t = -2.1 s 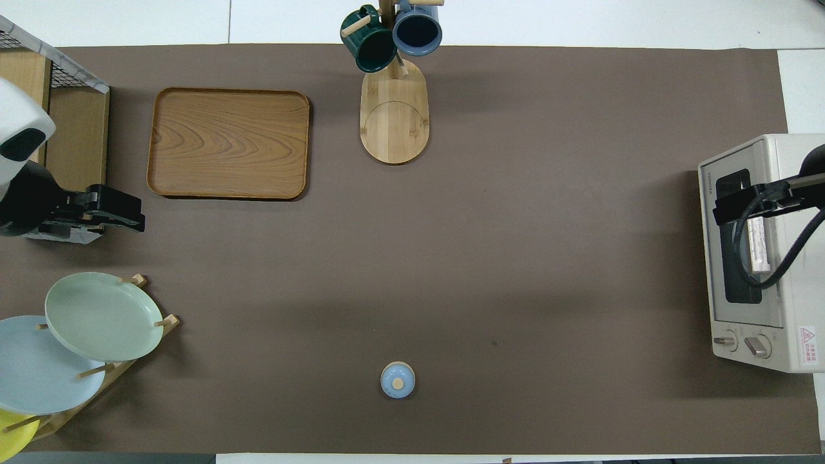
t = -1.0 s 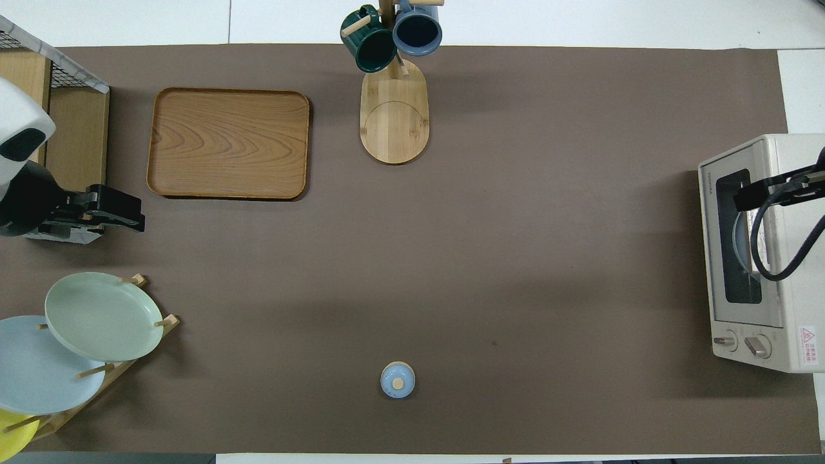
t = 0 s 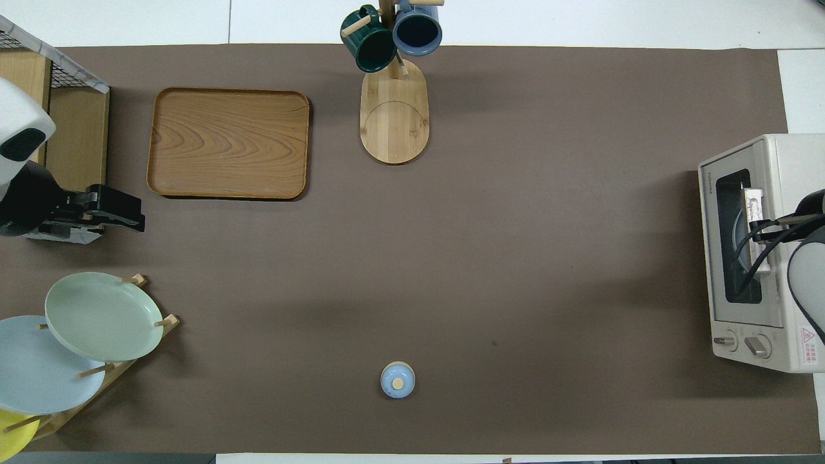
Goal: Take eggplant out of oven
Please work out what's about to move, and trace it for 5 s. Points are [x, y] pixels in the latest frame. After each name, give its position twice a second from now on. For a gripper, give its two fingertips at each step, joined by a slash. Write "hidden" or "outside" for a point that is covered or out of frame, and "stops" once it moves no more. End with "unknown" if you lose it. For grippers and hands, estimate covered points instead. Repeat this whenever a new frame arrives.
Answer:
toaster oven door: [740, 235] [724, 235] [707, 236] [691, 238] [675, 240] [671, 241] stops
light blue plate: [771, 241] hidden hidden hidden hidden hidden [734, 241] hidden [727, 238] [727, 238] [718, 236]
robot's right gripper: [767, 237]/[766, 237] [764, 242]/[763, 242] [750, 242]/[750, 242] [658, 238]/[657, 238] [633, 240]/[633, 240] [626, 242]/[625, 242] [596, 249]/[596, 249] [645, 240]/[623, 241] [693, 243]/[670, 244] [691, 244]/[670, 245] [682, 243]/[680, 243]

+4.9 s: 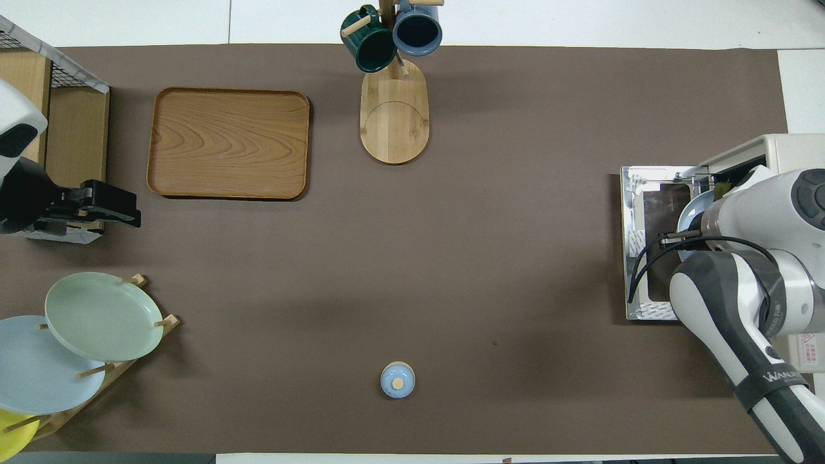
light blue plate: [726, 237] [678, 232] [556, 253] [427, 288] [418, 285] stops
dark purple eggplant: [722, 223] hidden [547, 241] [424, 278] [409, 277] stops
robot's left gripper: [130, 216]/[59, 225] [129, 212]/[59, 220] [128, 204]/[58, 213] [111, 188]/[41, 199] [101, 178]/[32, 190] [114, 179]/[46, 187] [229, 181]/[169, 176] [343, 212]/[292, 197] [395, 256]/[351, 236] [415, 275]/[374, 253] [418, 284]/[378, 263]
robot's right gripper: [682, 244]/[678, 244] [632, 242]/[631, 242] [493, 274]/[492, 274] [377, 298]/[376, 298] [371, 282]/[353, 285] [439, 235]/[439, 235] [565, 234]/[565, 234] [607, 237]/[607, 237] [613, 238]/[612, 238] [615, 241]/[615, 241] [620, 240]/[620, 240]

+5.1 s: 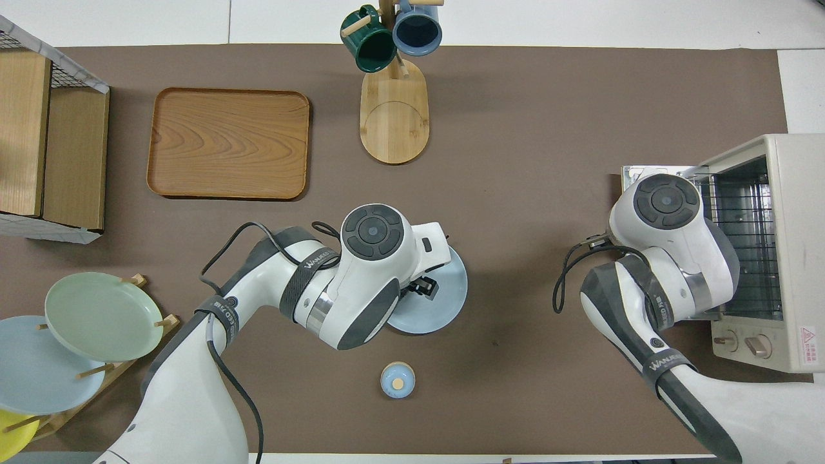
toaster oven door: [668, 242] [700, 237] [726, 235] [740, 235] stops
dark purple eggplant: [409, 276] [409, 276] [409, 276] [409, 276] [407, 274] [387, 256] [276, 174] [237, 140] stops
robot's left gripper: [419, 284]/[379, 264] [420, 283]/[382, 264] [421, 283]/[384, 265] [418, 282]/[386, 267] [410, 281]/[393, 273] [399, 261]/[382, 256] [279, 170]/[261, 172] [244, 140]/[228, 142] [247, 140]/[231, 141] [250, 134]/[207, 135] [220, 122]/[168, 124]
robot's right gripper: [621, 240]/[620, 240] [670, 226]/[670, 226] [738, 222]/[737, 223] [779, 233]/[770, 236] [765, 236]/[749, 242] [790, 225]/[731, 243] [794, 222]/[726, 244] [790, 222]/[722, 244] [781, 208]/[713, 229] [774, 216]/[705, 238] [781, 216]/[711, 235]

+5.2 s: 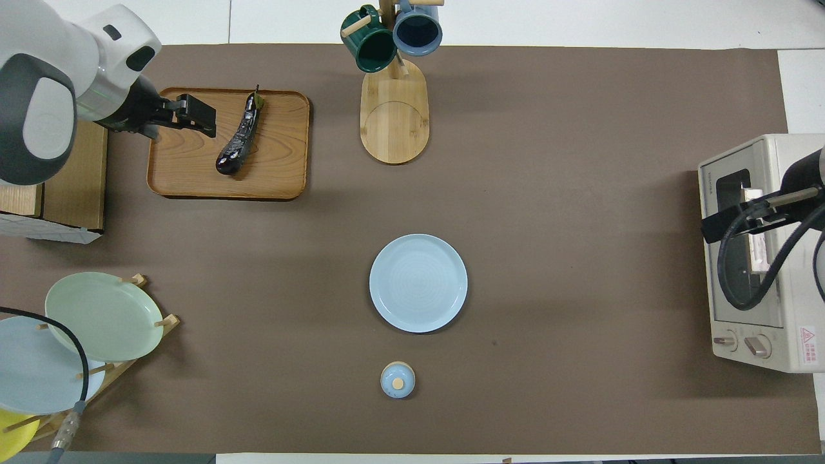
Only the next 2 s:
robot's left gripper: [206, 128]/[151, 130] [152, 162]/[85, 164] [135, 201]/[63, 206] [139, 220]/[67, 225] [138, 222]/[66, 227]
robot's right gripper: [782, 216]/[711, 234] [803, 217]/[730, 230] stops

